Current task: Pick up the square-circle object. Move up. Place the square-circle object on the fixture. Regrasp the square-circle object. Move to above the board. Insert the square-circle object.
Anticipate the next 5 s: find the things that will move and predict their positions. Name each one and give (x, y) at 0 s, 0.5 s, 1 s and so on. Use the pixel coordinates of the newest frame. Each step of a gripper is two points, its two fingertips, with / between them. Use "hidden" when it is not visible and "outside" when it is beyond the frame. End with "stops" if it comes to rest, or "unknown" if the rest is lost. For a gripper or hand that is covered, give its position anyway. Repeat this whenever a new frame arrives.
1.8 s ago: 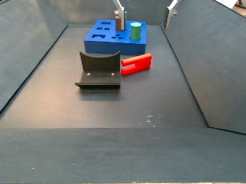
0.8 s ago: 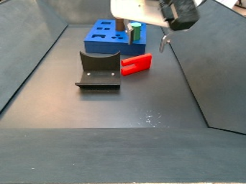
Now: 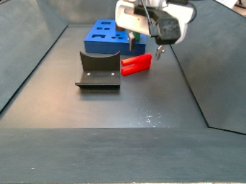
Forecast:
red square-circle object: (136, 64) (136, 64) (136, 64) (136, 65) (136, 65) (135, 63) (136, 55) (137, 43) (137, 33) (134, 26) (121, 35)
gripper: (133, 50)/(155, 58) (131, 57)/(152, 65) (135, 59)/(145, 63) (135, 59)/(145, 63) (135, 59)/(145, 63) (135, 59)/(145, 63) (136, 49)/(146, 52) (137, 35)/(147, 38) (138, 16)/(150, 19) (130, 22)/(144, 24) (116, 29)/(130, 31)

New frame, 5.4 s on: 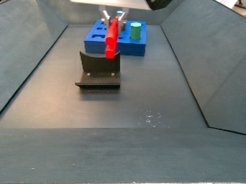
red square-circle object: (112, 38) (101, 31) (97, 25) (100, 27) (100, 42) (100, 62) stops
gripper: (106, 33)/(120, 34) (91, 21)/(106, 22) (91, 17)/(106, 18) (91, 17)/(106, 17) (93, 39)/(107, 38) (92, 54)/(105, 54) (87, 55)/(110, 55) (81, 41)/(111, 41) (77, 19)/(110, 19) (80, 5)/(112, 3) (80, 7)/(112, 4)

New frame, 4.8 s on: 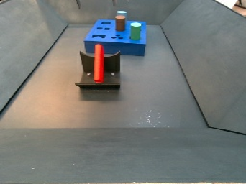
red square-circle object: (99, 63) (99, 63) (99, 63) (99, 63) (99, 63) (99, 63) (99, 63) (99, 63) (100, 63) (99, 47) (101, 31)
gripper: (80, 6)/(112, 4) (80, 8)/(112, 4) (80, 8)/(113, 5) (80, 7)/(114, 5) (80, 5)/(115, 3) (82, 16)/(116, 13) (86, 39)/(117, 36) (87, 56)/(116, 54) (95, 62)/(108, 61) (94, 48)/(108, 46) (89, 26)/(105, 25)

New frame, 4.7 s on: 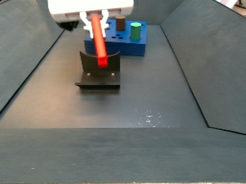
red square-circle object: (99, 41) (103, 24) (106, 7) hidden hidden hidden hidden hidden hidden hidden hidden
gripper: (92, 40)/(107, 38) (87, 14)/(104, 14) outside outside outside outside outside outside outside outside outside

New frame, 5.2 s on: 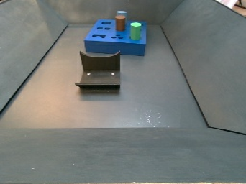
red square-circle object: hidden hidden hidden (133, 0) (136, 1) (135, 7) (137, 11) stops
gripper: outside outside outside outside outside (137, 1)/(137, 4) (138, 6)/(139, 9) stops

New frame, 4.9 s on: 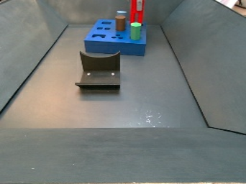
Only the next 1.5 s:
red square-circle object: (137, 12) (138, 12) (138, 14) (137, 19)
gripper: (138, 7)/(139, 10) (139, 7)/(140, 10) (140, 9)/(140, 12) (140, 14)/(140, 17)

